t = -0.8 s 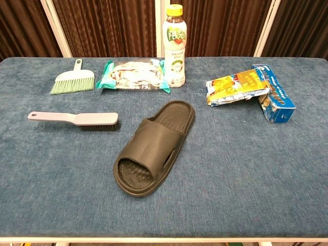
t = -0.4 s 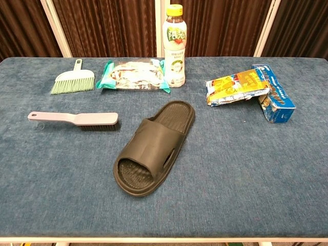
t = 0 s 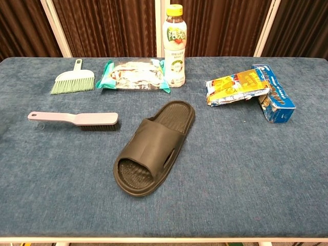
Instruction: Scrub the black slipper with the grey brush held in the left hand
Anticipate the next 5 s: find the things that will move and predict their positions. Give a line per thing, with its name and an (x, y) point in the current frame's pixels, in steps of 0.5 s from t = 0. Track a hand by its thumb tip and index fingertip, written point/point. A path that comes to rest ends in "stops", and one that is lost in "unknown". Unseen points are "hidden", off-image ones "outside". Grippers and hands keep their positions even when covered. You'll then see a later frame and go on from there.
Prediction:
grey long-handled brush: (77, 120) (77, 120) (77, 120) (76, 120) (73, 123) (75, 109) (68, 86) (74, 103) (97, 120) (114, 126) (120, 132)
left robot hand: outside (43, 129)/(62, 104) (45, 133)/(62, 109) (50, 141)/(65, 113) (58, 141)/(69, 118) (69, 120)/(72, 103) (65, 99)/(63, 80) (68, 114)/(67, 96) (88, 129)/(88, 113) (105, 135)/(105, 119) (112, 142)/(114, 126)
right robot hand: outside outside outside outside outside outside (304, 118)/(270, 72) (253, 125)/(210, 87) (204, 131)/(158, 102) (193, 129)/(152, 108) (190, 126)/(155, 110)

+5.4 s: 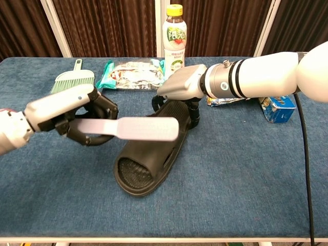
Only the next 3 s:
grey long-handled brush: (120, 128) (118, 141) (117, 137) (114, 140) (100, 137) (78, 113) (62, 104)
left robot hand: (112, 136)/(113, 121) (112, 156)/(116, 137) (111, 154)/(118, 134) (108, 160)/(114, 137) (95, 158)/(102, 134) (77, 130)/(81, 109) (63, 115)/(69, 90)
right robot hand: (191, 127)/(156, 111) (190, 127)/(155, 111) (190, 128)/(155, 111) (190, 128)/(155, 112) (192, 129)/(152, 108) (203, 108)/(159, 77) (248, 80)/(205, 34)

